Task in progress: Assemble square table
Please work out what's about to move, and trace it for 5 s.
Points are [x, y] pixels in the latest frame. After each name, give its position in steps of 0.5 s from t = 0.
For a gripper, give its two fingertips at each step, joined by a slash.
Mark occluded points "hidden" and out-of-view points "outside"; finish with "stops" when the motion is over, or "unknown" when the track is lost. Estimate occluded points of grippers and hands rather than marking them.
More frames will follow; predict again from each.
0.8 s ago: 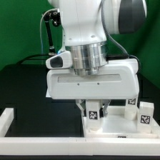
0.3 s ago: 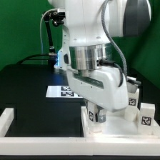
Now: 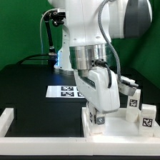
white table leg: [148, 120] [148, 120] [148, 120] [145, 120] [145, 119] stops
white table leg: [133, 106] [133, 106] [133, 106] [131, 105] [132, 104] [132, 104] [132, 104] [132, 104] [132, 104] [132, 104] [130, 103]
gripper: [94, 117]/[100, 123] [88, 115]/[114, 119] [80, 114]/[111, 112] [87, 115]/[100, 114] [101, 117]/[101, 117] [95, 112]/[106, 112] [90, 110]/[120, 107] [85, 111]/[109, 104] [87, 118]/[107, 110] [92, 115]/[103, 113] [91, 115]/[103, 115]

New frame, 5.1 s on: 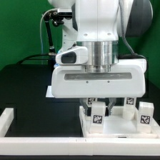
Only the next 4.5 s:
white table leg: [145, 118] [146, 119] [147, 120] [147, 120] [147, 120] [147, 120] [147, 120] [147, 118] [148, 120] [148, 120]
white table leg: [130, 104] [130, 104] [132, 105] [133, 106] [133, 106] [133, 106] [133, 106] [133, 104] [133, 105] [133, 105]
gripper: [91, 116]/[104, 116] [93, 117]/[102, 119] [97, 117]/[101, 120] [97, 112]/[116, 118] [87, 114]/[116, 117] [91, 114]/[115, 114] [91, 114]/[105, 115] [87, 112]/[94, 115] [91, 110]/[93, 114] [96, 110]/[91, 115]

